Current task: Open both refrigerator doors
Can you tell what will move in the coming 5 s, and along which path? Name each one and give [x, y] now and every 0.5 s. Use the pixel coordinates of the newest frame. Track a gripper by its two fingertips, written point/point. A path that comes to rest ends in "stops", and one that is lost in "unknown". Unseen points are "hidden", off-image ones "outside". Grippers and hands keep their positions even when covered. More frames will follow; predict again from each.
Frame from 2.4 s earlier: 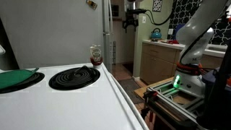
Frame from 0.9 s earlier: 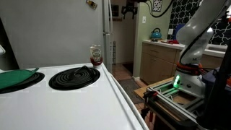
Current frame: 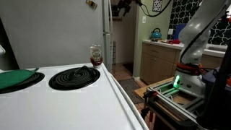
white freezer door: [107, 16] [107, 16] [107, 16] [107, 16] [107, 16] [107, 16] [107, 16] [107, 16] [109, 16] [114, 16] [116, 16]
gripper: [123, 16]/[118, 14] [120, 15]/[117, 12] [117, 16]/[115, 13] [115, 16]/[114, 13] [113, 16]/[112, 14] [112, 17]/[111, 14] [109, 16]/[109, 15] [109, 16]/[109, 15] [111, 16]/[111, 15] [123, 16]/[122, 16] [127, 16]/[126, 15]

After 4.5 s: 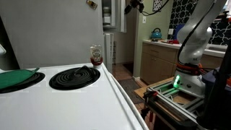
gripper: [123, 16]/[123, 16] [127, 16]/[126, 15] [129, 15]/[128, 14] [130, 13]/[129, 12] [130, 12]/[130, 11] [133, 8]/[135, 7] [137, 2]/[140, 0] outside outside [140, 2]/outside [139, 14]/[142, 12]

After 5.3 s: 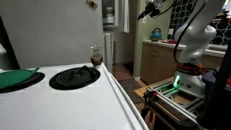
gripper: [138, 20]/[142, 18] [137, 23]/[141, 22] [137, 25]/[140, 23] [135, 34]/[140, 32] [134, 40]/[141, 39] [133, 44]/[139, 42] [128, 44]/[134, 43] [123, 46]/[127, 46] [117, 47]/[121, 47] [114, 46]/[118, 46] [113, 46]/[116, 46]

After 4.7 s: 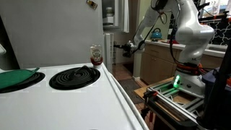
large white refrigerator door: [109, 57] [109, 57] [109, 57] [109, 57] [109, 57] [110, 57] [111, 58] [112, 58] [113, 59] [114, 59] [115, 60]
gripper: [114, 46]/[117, 46] [112, 46]/[115, 46] [110, 45]/[112, 46] [110, 45]/[112, 45] [111, 45]/[112, 45] [111, 45]/[112, 46] [112, 45]/[113, 46] [118, 45]/[120, 45] [120, 45]/[122, 45] [123, 45]/[124, 45] [124, 44]/[126, 45]

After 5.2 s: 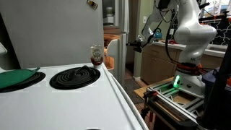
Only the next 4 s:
gripper: [125, 44]/[126, 45] [125, 45]/[127, 45] [130, 46]/[134, 47] [133, 45]/[137, 45] [132, 45]/[137, 45] [136, 39]/[139, 39] [141, 31]/[144, 29] [146, 24]/[150, 21] [150, 19]/[154, 16]

